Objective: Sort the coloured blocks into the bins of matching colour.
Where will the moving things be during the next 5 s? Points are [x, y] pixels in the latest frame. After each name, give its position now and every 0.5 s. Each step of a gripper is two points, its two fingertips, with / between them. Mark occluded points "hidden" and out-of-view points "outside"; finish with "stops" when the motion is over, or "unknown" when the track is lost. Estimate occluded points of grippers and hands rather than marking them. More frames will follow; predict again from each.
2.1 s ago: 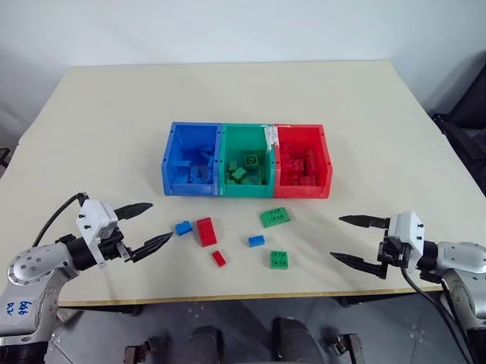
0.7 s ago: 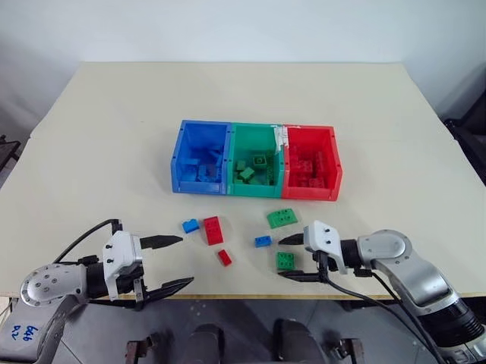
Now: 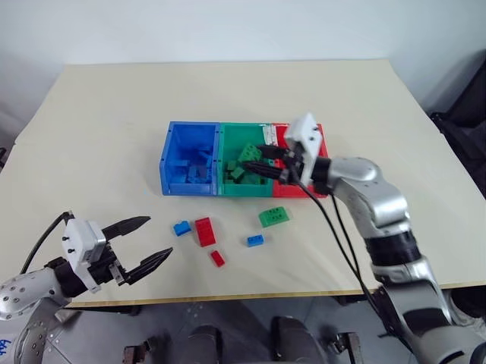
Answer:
square green block: [250, 155] [240, 153] [229, 155] [235, 154] [232, 154] [232, 154] [233, 155] [237, 155] [236, 155] [237, 155] [233, 155]
long green block: [273, 217] [278, 218] [270, 216] [270, 220] [264, 223] [256, 205] [253, 168] [252, 160] [251, 159] [252, 160] [248, 159]
rectangular blue block: [255, 240] [259, 242] [253, 240] [257, 241] [254, 242] [252, 244] [252, 245] [256, 245] [255, 244] [253, 239] [238, 212]
left gripper: [151, 218]/[173, 248] [159, 213]/[180, 244] [191, 207]/[207, 242] [173, 219]/[190, 253] [169, 225]/[185, 259] [164, 223]/[182, 254] [155, 218]/[176, 247] [165, 214]/[185, 244] [194, 210]/[206, 246] [161, 238]/[173, 275] [147, 236]/[167, 268]
right gripper: [256, 147]/[242, 164] [277, 161]/[267, 191] [328, 209]/[324, 241] [278, 209]/[273, 240] [263, 209]/[261, 240] [263, 198]/[259, 215] [268, 161]/[260, 182] [285, 159]/[275, 193] [318, 214]/[315, 248] [263, 222]/[263, 254] [243, 204]/[239, 220]

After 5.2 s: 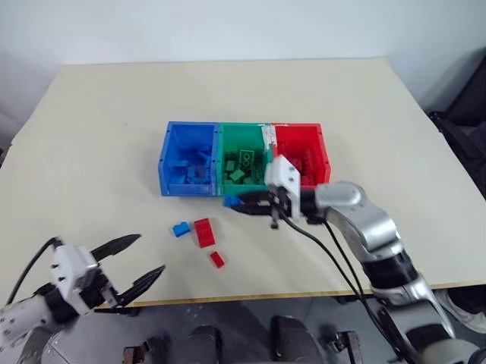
square green block: [231, 155] hidden [229, 155] [234, 155] [239, 154] [239, 154] hidden hidden hidden [235, 154] [241, 153]
long green block: [246, 159] hidden [245, 160] [250, 160] [254, 159] [254, 159] hidden hidden hidden [251, 158] [257, 158]
rectangular blue block: [232, 201] [192, 170] [181, 164] [184, 162] [189, 160] [190, 160] hidden [194, 158] hidden hidden [194, 158]
small red block: [217, 259] [217, 260] [217, 260] [219, 259] [221, 257] [223, 255] [262, 200] [305, 144] [302, 159] [293, 164] [298, 164]
large red block: [204, 233] [204, 233] [204, 233] [206, 232] hidden hidden [213, 226] [212, 227] [210, 227] [205, 229] [208, 227]
blue two-stud block: [181, 229] [181, 230] [181, 230] [184, 228] hidden hidden [196, 222] hidden hidden [186, 227] [190, 224]
left gripper: [141, 235]/[165, 265] [127, 233]/[155, 260] [125, 229]/[147, 259] [170, 223]/[176, 260] [221, 234]/[211, 271] [234, 249]/[225, 269] [267, 197]/[265, 205] [309, 139]/[312, 148] [310, 128]/[318, 146] [216, 156]/[225, 185] [164, 206]/[176, 240]
right gripper: [235, 196]/[230, 207] [205, 152]/[193, 178] [257, 178]/[250, 215] [304, 213]/[306, 253] [311, 219]/[313, 259] [314, 221]/[313, 261] [332, 205]/[317, 238] [357, 187]/[331, 211] [350, 185]/[325, 210] [316, 191]/[301, 224] [298, 200]/[292, 237]

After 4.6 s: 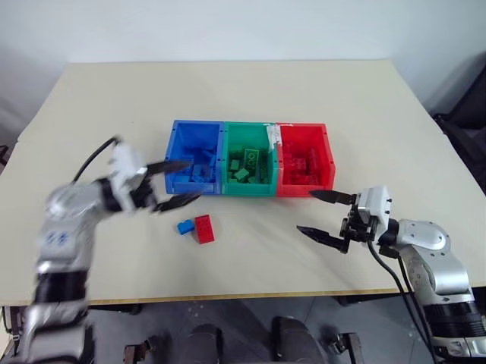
long green block: [251, 158] [258, 158] [254, 158] [255, 158] [260, 158] [262, 158] hidden [255, 159] [250, 159] [254, 159] [250, 159]
rectangular blue block: hidden [194, 158] [190, 159] [191, 159] [197, 157] hidden [195, 158] hidden [184, 161] [190, 159] [185, 160]
small red block: [292, 164] [300, 165] [296, 164] [296, 164] [302, 164] [304, 165] [302, 165] [298, 164] [291, 163] [296, 163] [291, 162]
large red block: [204, 229] [210, 227] [206, 227] [208, 225] [211, 221] [252, 184] [299, 151] [306, 167] [301, 172] [305, 173] [301, 171]
blue two-stud block: [186, 227] [191, 224] [188, 225] [189, 224] [187, 230] [188, 231] hidden hidden [177, 237] stops
left gripper: [192, 163]/[201, 194] [156, 217]/[170, 251] [196, 212]/[190, 245] [216, 211]/[205, 241] [227, 218]/[219, 236] [268, 176]/[266, 195] [311, 140]/[317, 157] [306, 121]/[318, 150] [214, 167]/[224, 202] [145, 221]/[158, 254] [172, 223]/[184, 251]
right gripper: [308, 193]/[296, 227] [295, 202]/[291, 240] [304, 209]/[300, 247] [310, 216]/[306, 254] [313, 221]/[309, 259] [336, 203]/[319, 235] [362, 191]/[335, 215] [347, 182]/[321, 209] [308, 193]/[297, 228] [287, 206]/[286, 245] [293, 214]/[292, 253]

